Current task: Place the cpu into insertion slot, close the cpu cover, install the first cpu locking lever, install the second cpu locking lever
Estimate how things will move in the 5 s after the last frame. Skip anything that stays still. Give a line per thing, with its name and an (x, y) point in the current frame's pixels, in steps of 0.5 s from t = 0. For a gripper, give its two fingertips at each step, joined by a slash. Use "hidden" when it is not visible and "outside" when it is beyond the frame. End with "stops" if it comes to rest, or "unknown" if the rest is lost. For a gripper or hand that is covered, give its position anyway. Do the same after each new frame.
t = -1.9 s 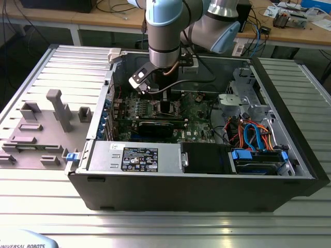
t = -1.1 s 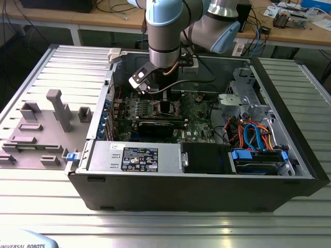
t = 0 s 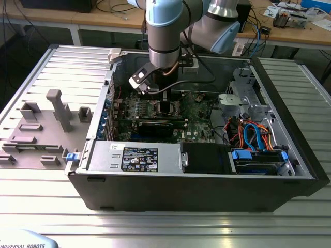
gripper: (165, 115)/(165, 104) (165, 114)/(165, 102) (165, 111)/(165, 101) (165, 108)/(165, 103) (166, 106)/(166, 106) (166, 106)/(166, 106) (166, 106)/(166, 106) (166, 106)/(166, 106) (164, 106)/(164, 106) stops

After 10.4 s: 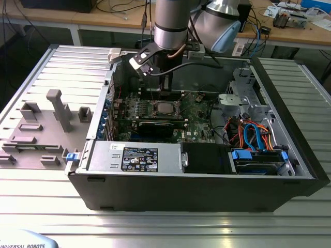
gripper: (163, 99)/(163, 99) (164, 99)/(164, 98) (164, 99)/(164, 98) (165, 99)/(165, 98) (165, 97)/(165, 97) (165, 94)/(165, 94) stops

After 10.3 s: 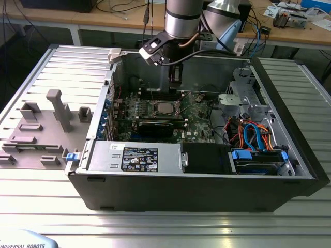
gripper: (172, 93)/(172, 93) (173, 93)/(173, 93) (173, 93)/(173, 93) (179, 94)/(179, 94) (182, 94)/(182, 94) (183, 94)/(183, 94) (184, 94)/(184, 94) (185, 94)/(185, 94) (186, 94)/(186, 94) stops

